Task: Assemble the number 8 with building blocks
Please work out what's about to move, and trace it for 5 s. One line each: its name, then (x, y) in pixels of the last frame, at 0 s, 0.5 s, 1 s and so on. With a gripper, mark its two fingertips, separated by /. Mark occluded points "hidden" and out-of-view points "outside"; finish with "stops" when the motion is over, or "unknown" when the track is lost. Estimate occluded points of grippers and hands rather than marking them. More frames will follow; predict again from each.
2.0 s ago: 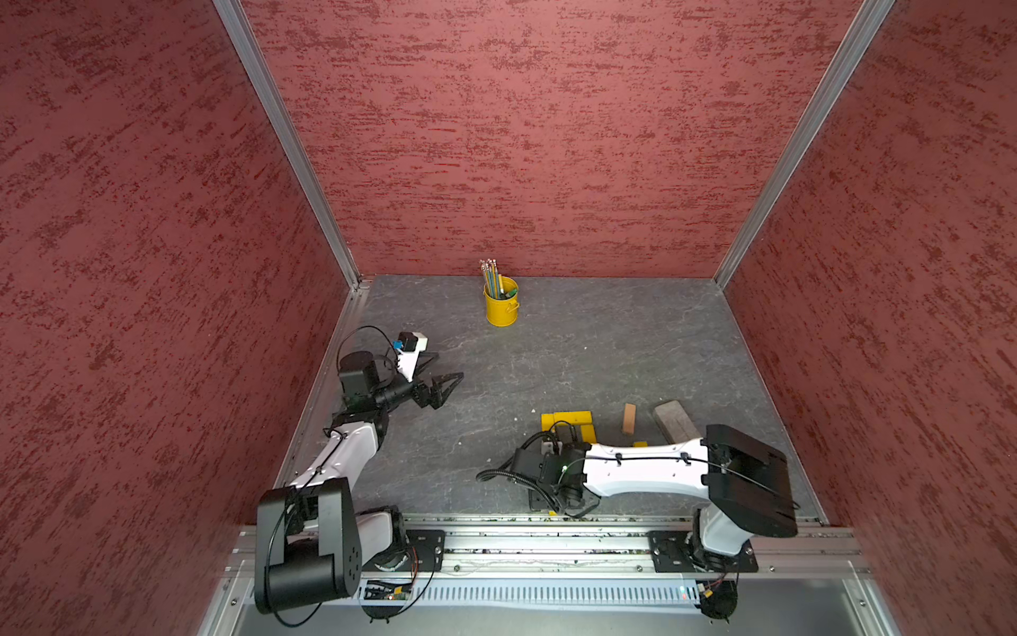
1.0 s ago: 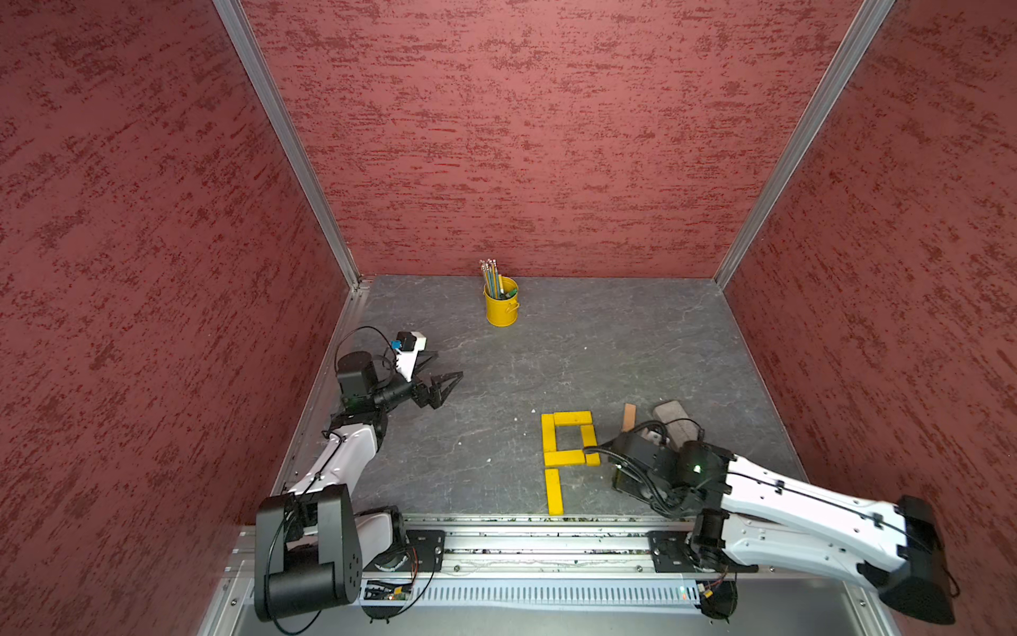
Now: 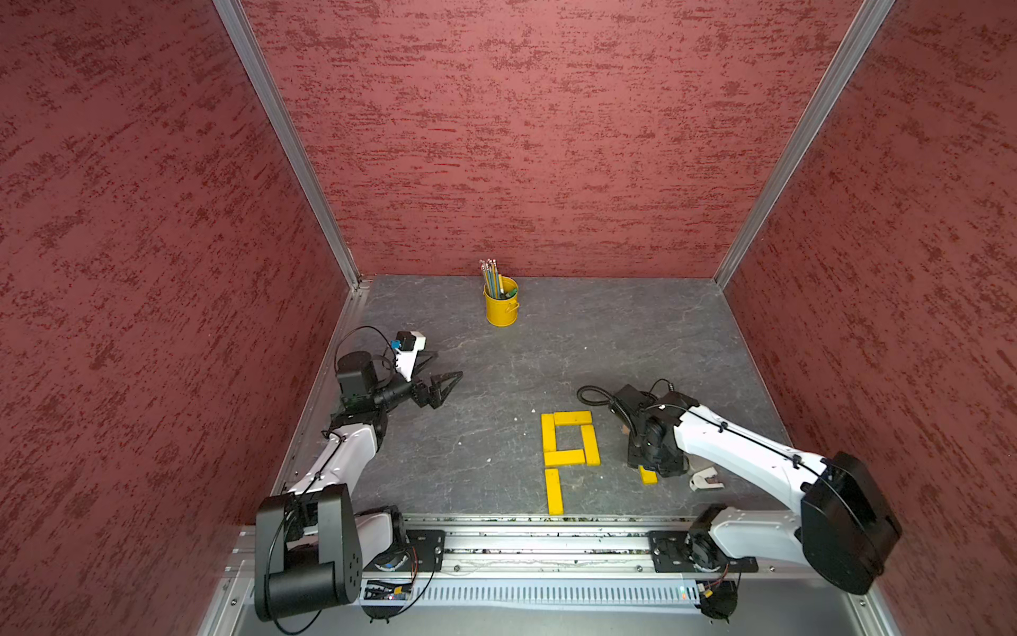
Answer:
yellow block: (645, 463) (645, 463) (644, 463) (637, 467) (619, 481) (609, 490) (605, 493) (602, 494) stops
robot's right gripper: (638, 461)/(665, 466) (634, 462)/(659, 463) (636, 459)/(654, 460) (635, 466)/(648, 467) (606, 483)/(619, 482) (601, 498)/(614, 496) (597, 498)/(609, 497) (594, 497)/(606, 495) stops

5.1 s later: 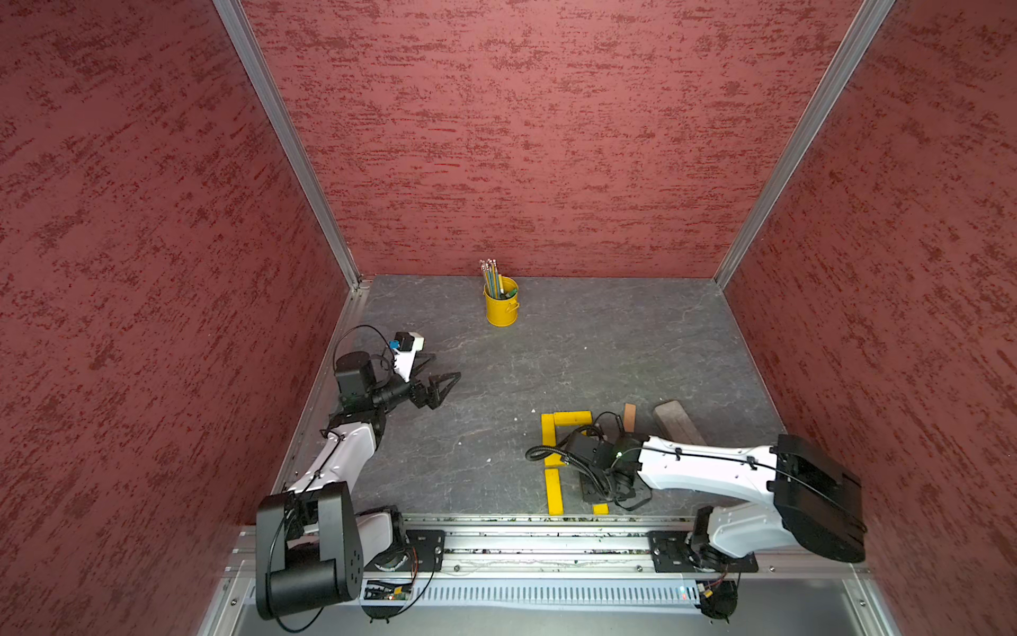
robot's right gripper: (590, 492)/(602, 491) (589, 491)/(602, 490) (589, 490)/(602, 489) (589, 489)/(602, 488) (584, 489)/(604, 487) (578, 476)/(615, 473) (600, 374)/(630, 373) (622, 434)/(649, 437) (622, 425)/(645, 427) (624, 421)/(643, 422) (629, 418)/(638, 417)

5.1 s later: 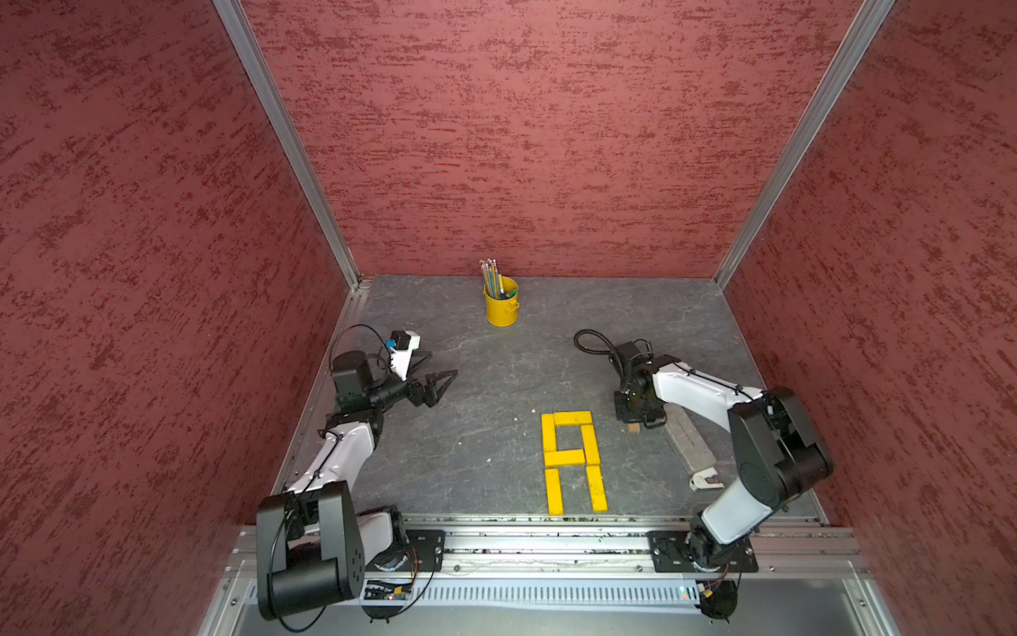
robot's right gripper: (628, 417)/(638, 416) (591, 386)/(599, 381) (590, 439)/(594, 429) (585, 483)/(587, 471) (588, 499)/(587, 487) (582, 503)/(581, 490) (583, 507)/(581, 495) (584, 511)/(582, 498) (584, 512)/(582, 498) (584, 512)/(581, 498) (592, 506)/(590, 482)

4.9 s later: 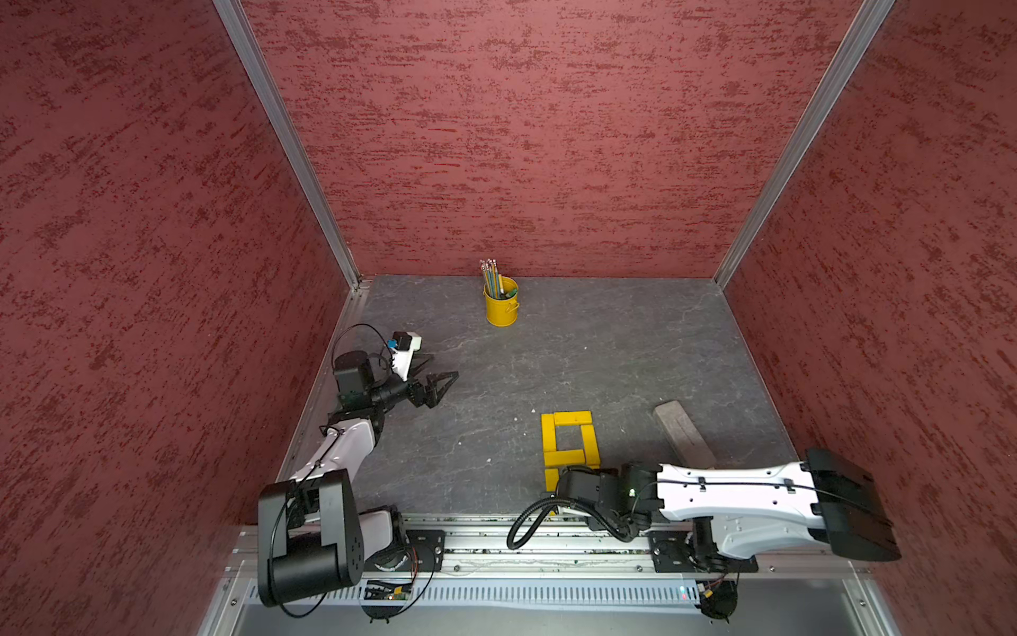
robot's right gripper: (590, 507)/(587, 485) (602, 501)/(602, 476) (599, 488)/(601, 463) (556, 382)/(575, 370) (594, 483)/(616, 481) (588, 490)/(610, 490) (587, 490)/(610, 490) (586, 489)/(608, 489) (588, 489)/(608, 488) stops

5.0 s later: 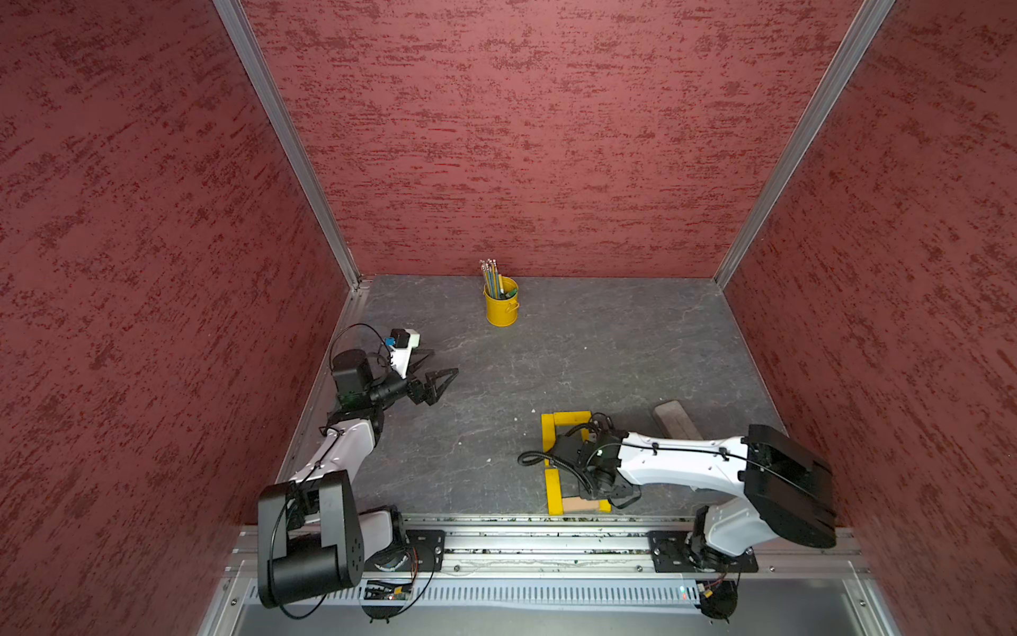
robot's left gripper: (435, 352)/(457, 370) (435, 352)/(457, 370) (435, 352)/(457, 371) (435, 352)/(457, 371) (435, 352)/(457, 371) (436, 354)/(457, 372) (476, 354)/(497, 379) (488, 390)/(511, 418) (455, 371)/(484, 379) (408, 376)/(443, 379) (405, 353)/(441, 354)
robot's right gripper: (594, 486)/(609, 485) (600, 484)/(613, 483) (596, 484)/(609, 482) (592, 486)/(606, 483) (585, 487)/(608, 483) (585, 465)/(614, 469) (612, 366)/(647, 378) (610, 437)/(640, 454) (638, 367)/(680, 373) (696, 373)/(737, 394) (671, 341)/(712, 353)

